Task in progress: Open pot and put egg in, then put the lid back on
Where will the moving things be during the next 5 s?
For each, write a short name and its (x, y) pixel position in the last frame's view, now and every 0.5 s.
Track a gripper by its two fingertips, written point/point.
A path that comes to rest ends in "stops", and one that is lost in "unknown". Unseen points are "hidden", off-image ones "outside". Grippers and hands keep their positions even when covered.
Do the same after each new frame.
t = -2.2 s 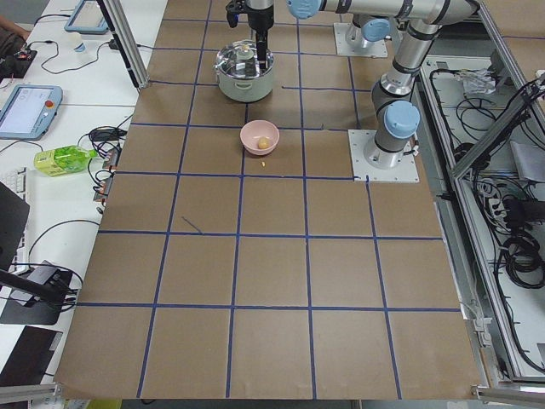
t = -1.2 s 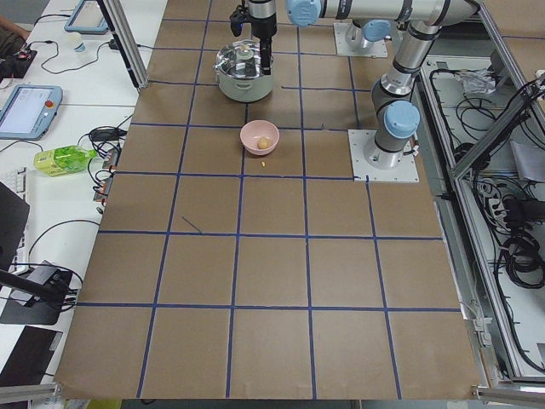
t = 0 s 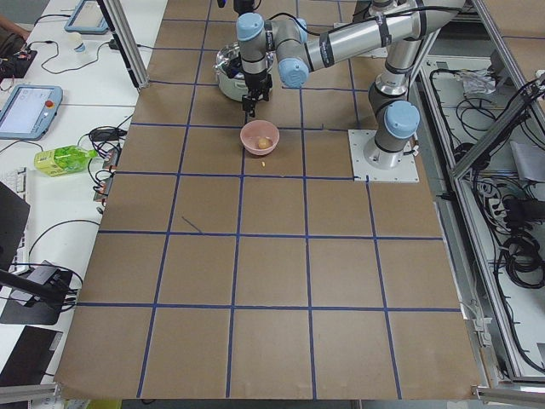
glass pot lid: (244, 59) (244, 59) (244, 59) (244, 57) (244, 50) (243, 42) (248, 18) (254, 4) (258, 2) stops
left gripper: (244, 41)/(244, 34) (244, 46)/(244, 39) (244, 51)/(244, 44) (244, 53)/(244, 47) (244, 44)/(244, 39) (244, 34)/(244, 30) outside outside outside outside outside
right gripper: (250, 118)/(267, 101) (243, 119)/(259, 104) (235, 120)/(252, 106) (231, 122)/(248, 108) (238, 125)/(256, 112) (245, 128)/(264, 115) (252, 135)/(271, 123) (254, 139)/(274, 128) (252, 141)/(274, 132) (250, 142)/(273, 135) (247, 142)/(271, 137)

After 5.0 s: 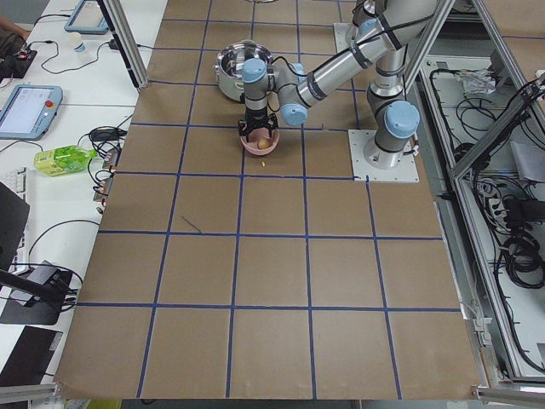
brown egg: (263, 143) (263, 143) (263, 143) (263, 143) (262, 143) (261, 144) (259, 138) (255, 124) (251, 111) (248, 94) (245, 77)
right gripper: (247, 142)/(271, 137) (247, 143)/(271, 138) (248, 144)/(270, 140) (249, 145)/(270, 141) (251, 145)/(268, 141) (253, 146)/(267, 142) (252, 140)/(264, 136) (249, 126)/(259, 122) (245, 112)/(254, 107) (242, 96)/(251, 91) (239, 79)/(247, 75)

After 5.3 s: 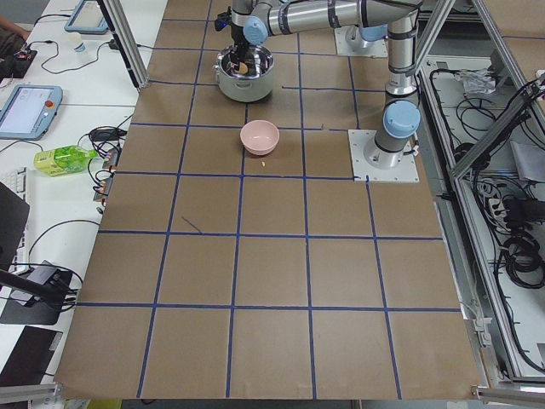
glass pot lid: hidden hidden hidden hidden hidden (244, 35) (244, 42) (244, 50) (244, 58) stops
left gripper: outside outside outside outside outside (242, 26)/(243, 23) (241, 35)/(242, 31) (240, 43)/(241, 39) (238, 51)/(240, 47) stops
right gripper: (238, 70)/(245, 66) (240, 73)/(246, 69) (241, 74)/(246, 69) (240, 68)/(245, 61) (250, 65)/(252, 58) (264, 64)/(264, 59) (263, 66)/(263, 61) (262, 69)/(262, 64) stops

